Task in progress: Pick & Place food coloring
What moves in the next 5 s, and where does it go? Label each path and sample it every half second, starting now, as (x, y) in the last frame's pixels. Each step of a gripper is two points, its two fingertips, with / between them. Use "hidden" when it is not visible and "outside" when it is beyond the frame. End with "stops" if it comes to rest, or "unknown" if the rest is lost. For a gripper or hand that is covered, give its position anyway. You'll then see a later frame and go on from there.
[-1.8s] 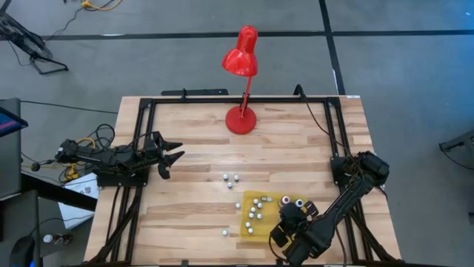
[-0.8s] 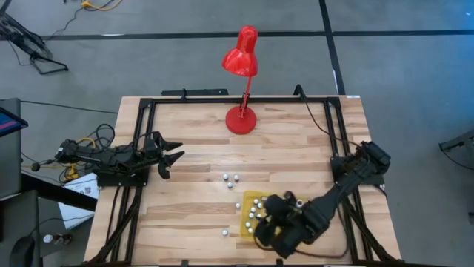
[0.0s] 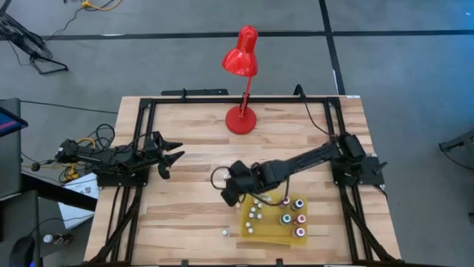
robot's right gripper: (230, 187)/(238, 180) (234, 181)/(241, 175) (232, 178)/(239, 172) (232, 180)/(238, 175) (235, 179)/(236, 178) (249, 189)/(251, 187) (270, 211)/(272, 210) (272, 216)/(274, 214) (265, 207)/(267, 205) (264, 206)/(267, 203) (266, 206)/(273, 200)

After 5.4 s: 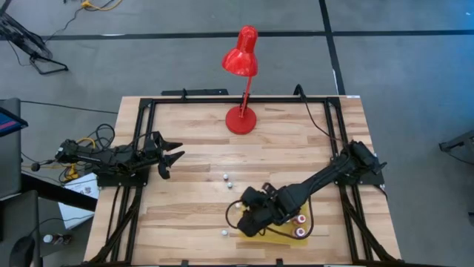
robot's right gripper: (244, 210)/(249, 202) (232, 209)/(236, 198) (233, 209)/(233, 197) (236, 212)/(237, 200) (238, 215)/(240, 203) (235, 213)/(238, 202) (237, 214)/(239, 203) (238, 214)/(238, 210) (233, 210)/(233, 208) (251, 215)/(252, 212) (270, 219)/(271, 217)

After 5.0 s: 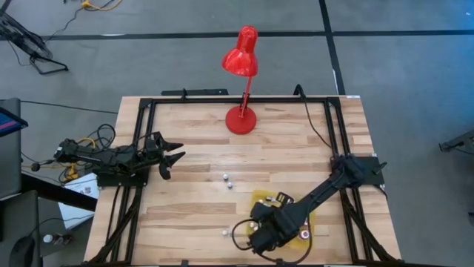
robot's right gripper: (270, 219)/(271, 217) (275, 214)/(277, 212) (274, 212)/(275, 210) (272, 213)/(276, 208) (268, 210)/(272, 204) (236, 187)/(242, 181) (226, 187)/(235, 179) (226, 188)/(234, 181) (226, 189)/(230, 185) (228, 191)/(230, 189) (249, 209)/(251, 207)

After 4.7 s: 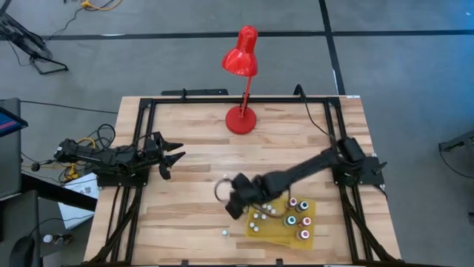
robot's right gripper: (236, 198)/(238, 196) (252, 210)/(255, 208) (264, 225)/(266, 223) (266, 226)/(268, 224) (265, 225)/(268, 222) (263, 223)/(267, 221) (264, 223)/(268, 220) (249, 203)/(253, 200) (222, 182)/(226, 176) (216, 178)/(225, 169) (218, 178)/(226, 169)

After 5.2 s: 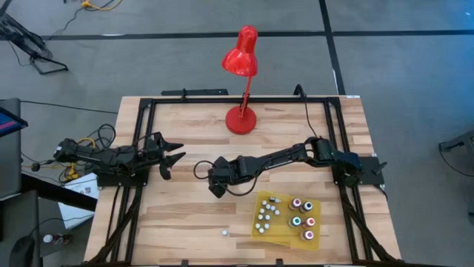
robot's right gripper: (219, 180)/(227, 171) (223, 179)/(228, 175) (226, 177)/(226, 177) (222, 177)/(223, 177) (216, 184)/(219, 180) (216, 225)/(219, 216) (223, 241)/(221, 230) (222, 240)/(221, 228) (222, 241)/(221, 229) (223, 242)/(222, 232) (223, 238)/(223, 236)

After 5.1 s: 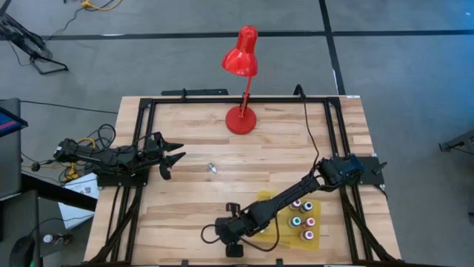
robot's right gripper: (223, 235)/(223, 233) (241, 209)/(242, 207) (278, 214)/(280, 212) (272, 220)/(274, 219) (270, 219)/(272, 217) (270, 221)/(273, 219) (269, 223)/(275, 218) (263, 225)/(270, 219) (251, 227)/(256, 219) (239, 238)/(242, 230) (237, 238)/(240, 229)

